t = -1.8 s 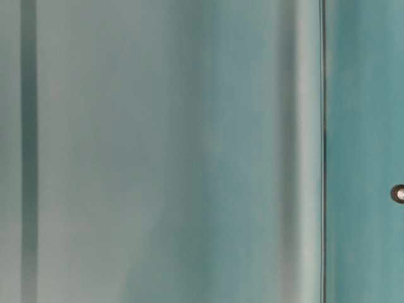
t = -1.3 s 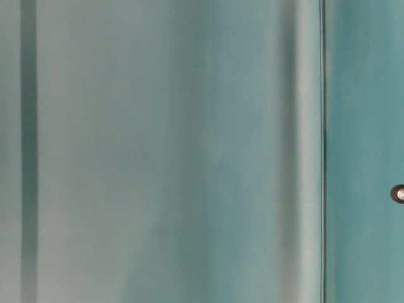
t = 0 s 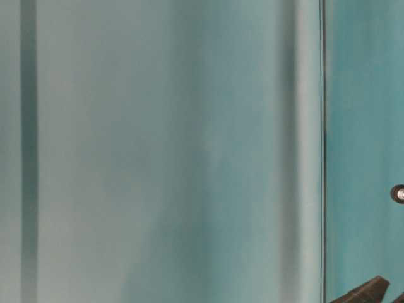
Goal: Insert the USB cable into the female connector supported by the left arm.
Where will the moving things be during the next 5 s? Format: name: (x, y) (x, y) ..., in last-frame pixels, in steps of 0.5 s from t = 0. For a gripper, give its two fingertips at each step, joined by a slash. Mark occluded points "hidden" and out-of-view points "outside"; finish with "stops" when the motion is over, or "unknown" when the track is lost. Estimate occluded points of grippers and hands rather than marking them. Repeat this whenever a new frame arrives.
left gripper: (384, 280)/(403, 295) (394, 281)/(403, 302) (397, 281)/(403, 302) (397, 280)/(403, 300) (395, 278)/(403, 297) (393, 276)/(403, 292) (389, 272)/(403, 286) (391, 272)/(403, 286) (394, 270)/(403, 286) (394, 266)/(403, 282) outside

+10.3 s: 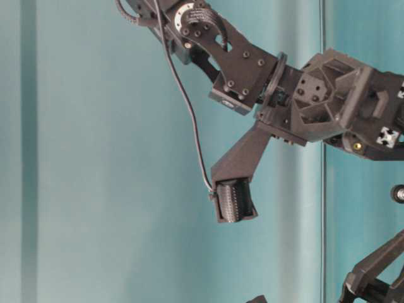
black vise with silver screw: (398, 194) (398, 192) (398, 192) (398, 191) (398, 192) (398, 197) (398, 199) (397, 203) (400, 202) hidden (400, 200)

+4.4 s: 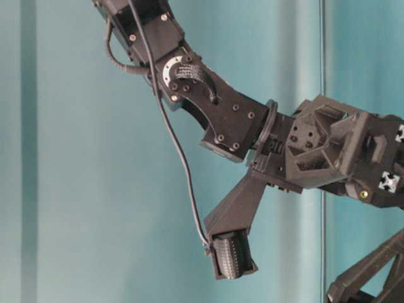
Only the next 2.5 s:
right gripper: outside (334, 96)/(355, 90) (315, 43)/(333, 32) outside outside outside

